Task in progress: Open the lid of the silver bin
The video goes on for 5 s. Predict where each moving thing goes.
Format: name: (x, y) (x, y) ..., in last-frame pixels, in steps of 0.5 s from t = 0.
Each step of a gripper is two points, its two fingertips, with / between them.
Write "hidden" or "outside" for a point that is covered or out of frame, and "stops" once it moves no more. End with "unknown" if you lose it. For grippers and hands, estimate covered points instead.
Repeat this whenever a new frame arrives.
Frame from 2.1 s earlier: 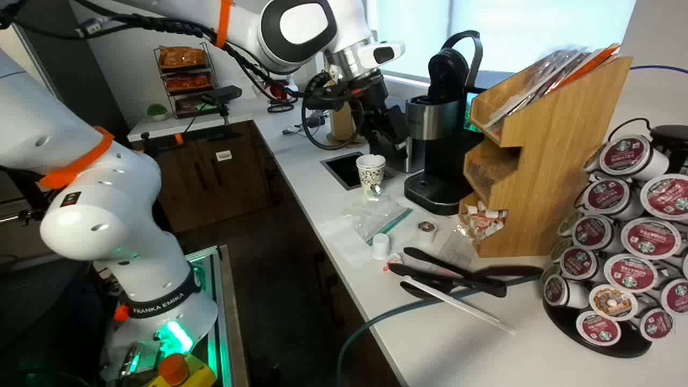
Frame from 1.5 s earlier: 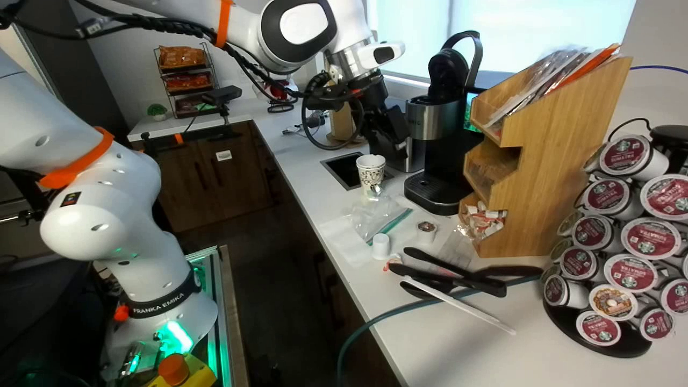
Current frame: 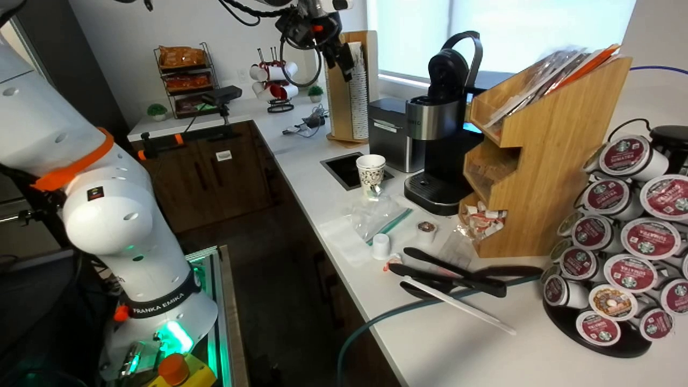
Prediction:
gripper: (349, 81)/(334, 69) (343, 111)/(337, 94) (344, 110)/(337, 92) (341, 104)/(341, 82) (342, 122)/(348, 100) (359, 129)/(367, 107) (395, 129)/(406, 104) (386, 118)/(393, 94) (382, 108)/(388, 85) stops

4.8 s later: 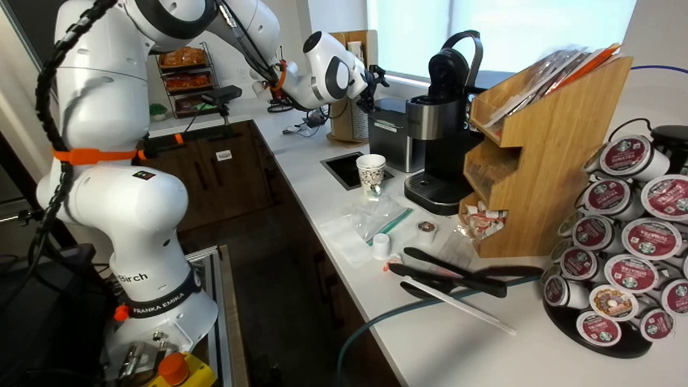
gripper: (379, 110)/(387, 88) (380, 110)/(387, 87) (383, 107)/(391, 83) (400, 81)/(405, 54) (396, 71)/(398, 45) (374, 102)/(379, 78) (375, 102)/(381, 78) (379, 110)/(387, 87) (384, 113)/(392, 90) (388, 111)/(396, 88) (394, 100)/(402, 75)

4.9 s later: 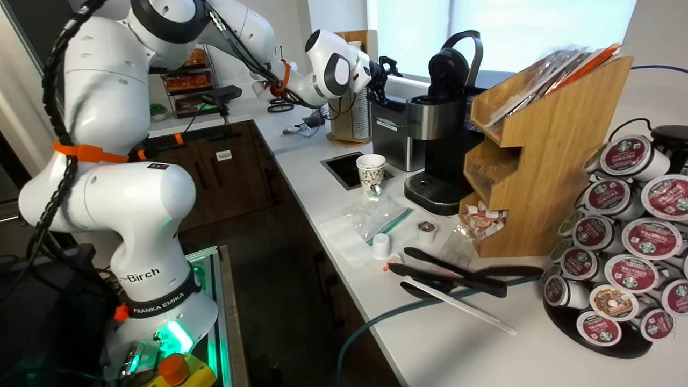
silver bin lid: (401, 101) (401, 103) (400, 104) (400, 105) (400, 105) (400, 105) (401, 104) (403, 100) (405, 97) (408, 91) (412, 86)
gripper: (392, 103)/(400, 78) (401, 92)/(408, 66) (417, 71)/(422, 44) (414, 71)/(419, 44) (376, 106)/(384, 84) (378, 113)/(387, 91) (387, 111)/(396, 89) (390, 107)/(399, 85) (401, 93)/(408, 69) (413, 88)/(420, 63) (424, 78)/(430, 53)

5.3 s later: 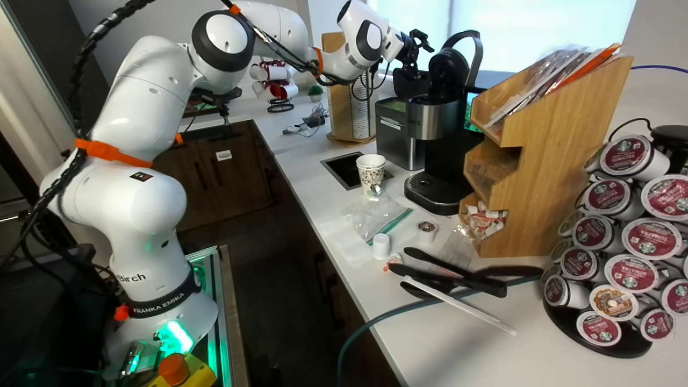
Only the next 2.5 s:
gripper: (426, 77)/(433, 52) (433, 76)/(439, 52) (430, 73)/(434, 49) (408, 75)/(407, 56) (406, 64)/(393, 50) (409, 44)/(394, 29)

